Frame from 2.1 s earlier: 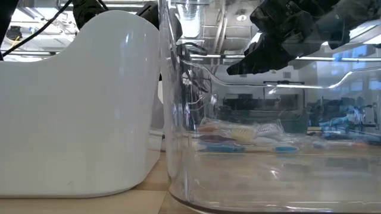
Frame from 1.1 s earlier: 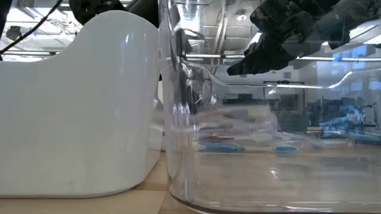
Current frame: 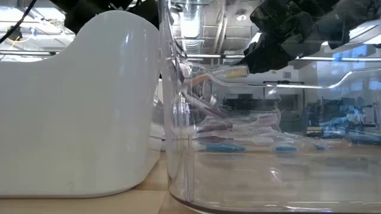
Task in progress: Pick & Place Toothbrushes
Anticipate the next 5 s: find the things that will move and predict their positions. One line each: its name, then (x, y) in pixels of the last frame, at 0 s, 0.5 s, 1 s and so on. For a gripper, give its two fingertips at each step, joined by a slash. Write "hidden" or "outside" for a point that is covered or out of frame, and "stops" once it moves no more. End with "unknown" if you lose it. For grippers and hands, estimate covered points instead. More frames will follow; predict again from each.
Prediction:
orange wrapped toothbrush: (198, 80) (186, 105) (173, 127) (173, 127) (173, 127) (173, 127) (173, 126) (182, 113) (179, 91) (176, 80) (174, 70)
robot's left gripper: (175, 80)/(175, 80) (165, 98)/(165, 97) (178, 103)/(177, 102) (183, 117)/(184, 118) (176, 121)/(177, 123) (171, 125)/(172, 127) (172, 126)/(172, 126) (173, 113)/(173, 113) (159, 91)/(159, 91) (154, 69)/(153, 69) (158, 65)/(158, 65)

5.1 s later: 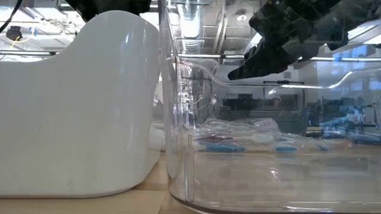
orange wrapped toothbrush: (174, 68) (138, 24) hidden (110, 3) (82, 14) (53, 49) hidden hidden hidden hidden hidden
robot's left gripper: (156, 64)/(157, 63) (146, 7)/(146, 5) outside outside (20, 3)/outside outside (20, 58)/(18, 48) (28, 60)/(27, 44) (104, 40)/(106, 30) (153, 24)/(158, 23) (174, 49)/(179, 47)
robot's right gripper: (230, 77)/(230, 77) (237, 65)/(237, 65) outside outside outside outside outside outside outside (224, 24)/(224, 24) (219, 57)/(219, 57)

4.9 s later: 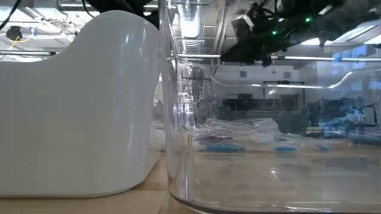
robot's left gripper: (160, 49)/(165, 49) (191, 32)/(193, 28) (191, 30)/(193, 26) (190, 32)/(192, 29) (189, 36)/(191, 33) stops
robot's right gripper: (222, 59)/(222, 59) (208, 27)/(208, 27) (208, 27)/(208, 27) (208, 27)/(208, 27) (208, 14)/(208, 14) (208, 42)/(208, 42) (225, 79)/(225, 80) (242, 113)/(233, 112) (236, 118)/(226, 117) (237, 129)/(224, 128) (238, 136)/(223, 133)

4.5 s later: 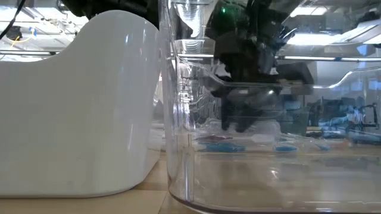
purple wrapped toothbrush: (227, 131) (227, 132) (226, 133) (224, 133) (224, 133) (219, 122) (217, 60) (248, 80) (254, 89) (261, 97) (265, 103)
robot's left gripper: (190, 36)/(191, 33) (189, 37)/(191, 34) (189, 38)/(191, 35) (189, 38)/(191, 36) (189, 39)/(190, 36) (188, 40)/(190, 38) (188, 42)/(189, 39) stops
robot's right gripper: (238, 131)/(224, 130) (237, 136)/(223, 133) (234, 136)/(225, 134) (230, 135)/(227, 134) (229, 135)/(229, 135) (225, 116)/(225, 116) (226, 54)/(226, 54) (251, 79)/(251, 79) (265, 96)/(265, 96) (272, 99)/(272, 99) (271, 97)/(271, 97)

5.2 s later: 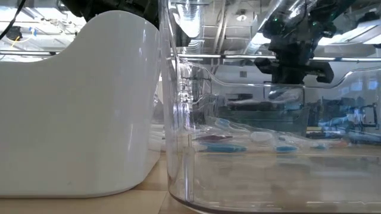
purple wrapped toothbrush: (266, 103) (269, 111) (268, 111) hidden hidden hidden hidden hidden hidden hidden hidden
robot's right gripper: (271, 98)/(271, 98) (273, 128)/(273, 128) (261, 110)/(261, 110) (261, 108)/(256, 106) (252, 78)/(247, 77) (237, 55)/(236, 60) (234, 61)/(232, 67) (244, 69)/(241, 75) stops

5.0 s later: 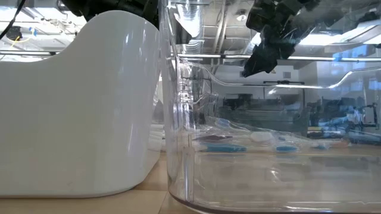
blue and white wrapped toothbrush: (263, 134) (263, 134) (263, 134) (263, 134) (263, 134) (264, 133) (263, 129) (254, 113) (239, 89) (202, 48) (188, 52)
robot's left gripper: (188, 41)/(189, 38) (188, 41)/(189, 39) (188, 41)/(189, 39) (188, 41)/(189, 39) (188, 41)/(189, 39) (188, 41)/(189, 39) (188, 41)/(189, 39) (188, 42)/(189, 39) (178, 56)/(180, 55) (166, 69)/(169, 68) (158, 70)/(161, 69)
robot's right gripper: (244, 71)/(241, 76) (246, 111)/(244, 114) (250, 120)/(247, 122) (253, 130)/(249, 131) (252, 137)/(249, 136) (251, 137)/(250, 137) (255, 133)/(253, 133) (243, 115)/(242, 116) (231, 86)/(230, 86) (194, 47)/(194, 47) (180, 48)/(181, 48)

